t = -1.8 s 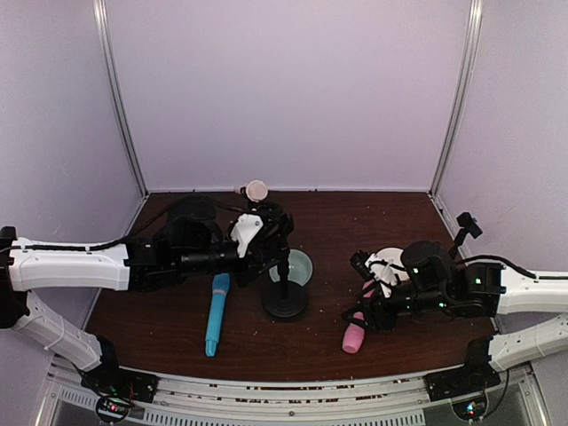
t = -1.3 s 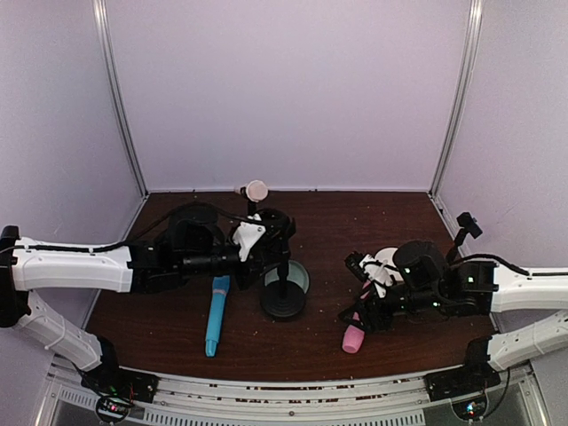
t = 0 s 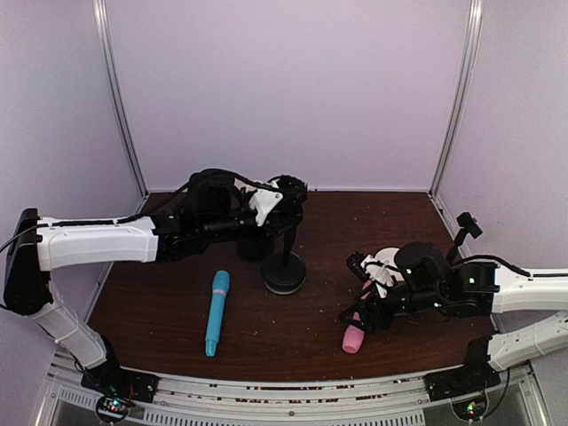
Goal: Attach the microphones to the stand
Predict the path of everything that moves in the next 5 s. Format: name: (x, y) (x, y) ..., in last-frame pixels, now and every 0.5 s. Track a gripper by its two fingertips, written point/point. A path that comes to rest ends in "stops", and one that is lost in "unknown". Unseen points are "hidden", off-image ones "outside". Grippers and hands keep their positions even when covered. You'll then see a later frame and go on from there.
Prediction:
black microphone stand: (287, 244) (288, 238) (291, 275) (289, 296) (289, 296) (289, 296) (290, 291) (296, 269) (297, 288) stops
left gripper: (300, 223)/(298, 217) (301, 220)/(299, 214) (298, 259)/(296, 252) (295, 292)/(293, 284) (295, 302)/(292, 294) (296, 312)/(292, 303) (297, 314)/(293, 306) (301, 299)/(297, 291) (299, 316)/(296, 308) (301, 316)/(299, 308) (303, 315)/(301, 307)
right gripper: (339, 317)/(353, 306) (338, 316)/(352, 305) (336, 319)/(351, 308) (334, 321)/(347, 310) (344, 311)/(358, 296) (357, 298)/(371, 280) (359, 287)/(374, 267) (328, 275)/(341, 252) (296, 273)/(308, 250) (291, 276)/(303, 256) (290, 278)/(301, 262)

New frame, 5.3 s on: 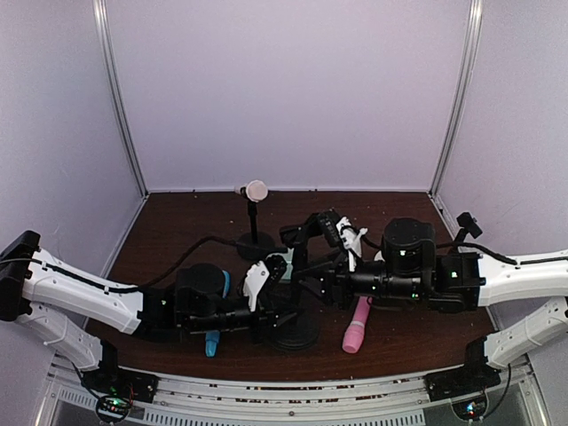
black microphone stand: (298, 284) (300, 293) (294, 275) (295, 275) (296, 275) (297, 275) (298, 275) (300, 285) (300, 287) (300, 288) (305, 273)
left gripper: (303, 312)/(300, 304) (299, 324)/(297, 315) (294, 307)/(292, 299) (297, 303)/(294, 295) (299, 298)/(296, 290) (302, 295)/(299, 287) (304, 294)/(301, 286) (308, 308)/(304, 300) (310, 308)/(306, 301) stops
right gripper: (293, 276)/(301, 264) (298, 290)/(306, 274) (313, 281)/(323, 260) (306, 276)/(315, 261) (298, 272)/(306, 261) (291, 269)/(299, 262) (292, 269)/(300, 262) (297, 281)/(307, 263) (313, 268)/(325, 248) (305, 262)/(314, 252) (308, 236)/(316, 229)

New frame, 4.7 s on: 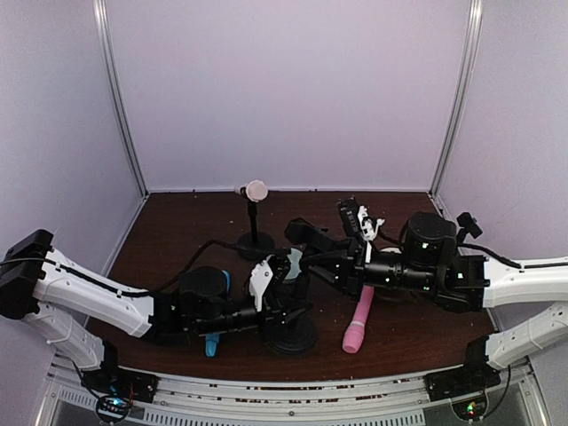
black microphone stand: (300, 288) (308, 266) (309, 272) (312, 279) (322, 268) (317, 266) (310, 264) (314, 268) (307, 257) (311, 264) (318, 270)
left gripper: (311, 308)/(307, 301) (313, 306)/(309, 299) (314, 310)/(310, 303) (313, 319)/(309, 311) (322, 316)/(318, 308) (317, 314)/(313, 306) (311, 312)/(307, 304) (313, 319)/(310, 311) (312, 302)/(308, 295) (311, 311)/(307, 303) (317, 323)/(314, 314)
right gripper: (301, 261)/(309, 254) (311, 223)/(319, 217) (318, 231)/(327, 223) (334, 262)/(348, 248) (314, 286)/(324, 270) (314, 296)/(323, 278) (318, 307)/(326, 285) (305, 298)/(313, 283) (298, 279)/(306, 272) (319, 282)/(330, 268) (310, 301)/(318, 287)

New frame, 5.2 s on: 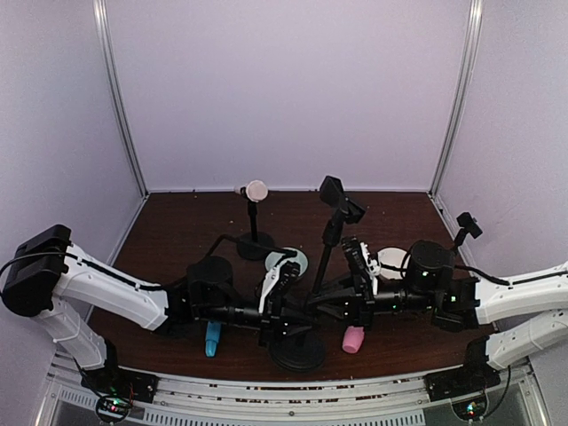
black microphone stand: (320, 273) (304, 258) (305, 262) (308, 269) (311, 272) (312, 274) (313, 266) (314, 254) (321, 253) (302, 269) (292, 276)
left gripper: (318, 327)/(315, 318) (308, 302)/(304, 295) (307, 312)/(304, 304) (307, 323)/(305, 314) (310, 326)/(308, 317) (314, 326)/(311, 317) (314, 321)/(311, 313) (313, 311)/(309, 303) (294, 312)/(282, 292) (261, 303)/(247, 296) (237, 302)/(228, 299)
right gripper: (307, 303)/(314, 291) (295, 281)/(302, 273) (298, 294)/(305, 279) (300, 306)/(308, 286) (302, 300)/(309, 289) (304, 301)/(311, 290) (304, 291)/(311, 281) (303, 278)/(311, 270) (311, 274)/(319, 267) (296, 289)/(305, 281) (284, 295)/(297, 284)

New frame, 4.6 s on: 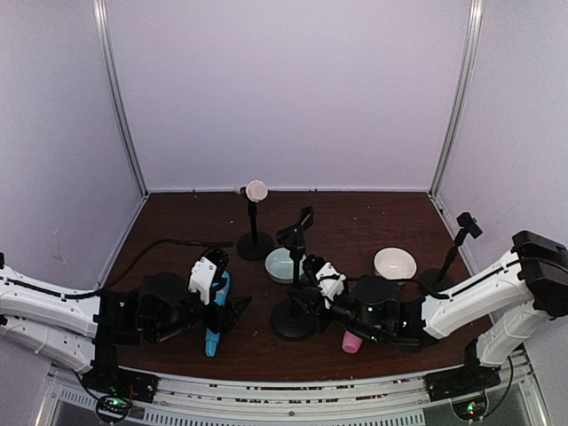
blue microphone: (217, 312) (217, 312) (217, 312) (217, 312) (218, 313) (206, 299) (205, 276) (231, 272) (246, 265) (248, 265) (259, 269)
left gripper: (252, 298)/(238, 298) (232, 303)/(224, 299) (222, 307)/(217, 301) (225, 298)/(232, 278) (227, 304)/(237, 283) (217, 288)/(222, 272) (219, 264)/(213, 255) (240, 272)/(234, 259) (250, 271)/(243, 257) (250, 268)/(243, 254) (263, 269)/(255, 255)
right gripper: (289, 294)/(298, 286) (282, 295)/(296, 284) (284, 289)/(306, 270) (289, 333)/(309, 308) (291, 343)/(312, 317) (306, 340)/(324, 311) (306, 338)/(319, 304) (273, 352)/(282, 310) (249, 354)/(262, 311) (243, 337)/(258, 311) (238, 344)/(248, 317)

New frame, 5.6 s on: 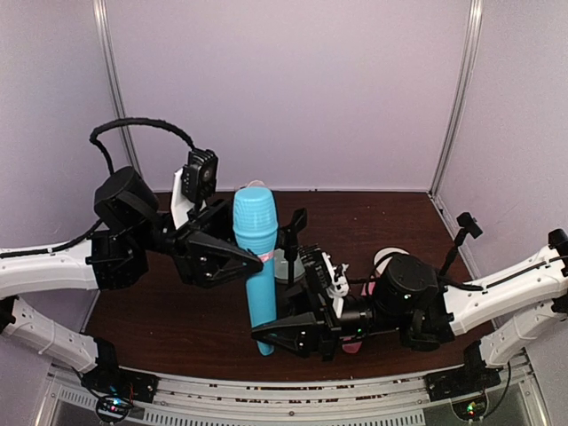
black microphone stand: (290, 277) (290, 277) (290, 277) (290, 275) (289, 275) (279, 281) (283, 284) (283, 284) (284, 285) (288, 287) (291, 288)
blue microphone: (259, 266) (346, 215) (388, 212) (387, 219) (386, 224) (382, 227) (377, 229) (369, 232) (363, 236) (355, 240) (347, 245)
left gripper: (264, 265)/(256, 252) (269, 248)/(255, 229) (292, 261)/(284, 240) (299, 253)/(291, 235) (301, 249)/(294, 235) (286, 260)/(283, 241) (275, 267)/(279, 239) (282, 263)/(277, 239) (290, 258)/(284, 241) (291, 261)/(288, 245) (293, 264)/(292, 248)
right gripper: (251, 334)/(264, 318) (322, 275)/(337, 263) (366, 257)/(380, 251) (367, 262)/(382, 255) (367, 266)/(382, 259) (364, 268)/(379, 260) (361, 270)/(376, 263) (355, 272)/(371, 265) (352, 275)/(367, 268) (346, 279)/(361, 272) (340, 283)/(356, 275)

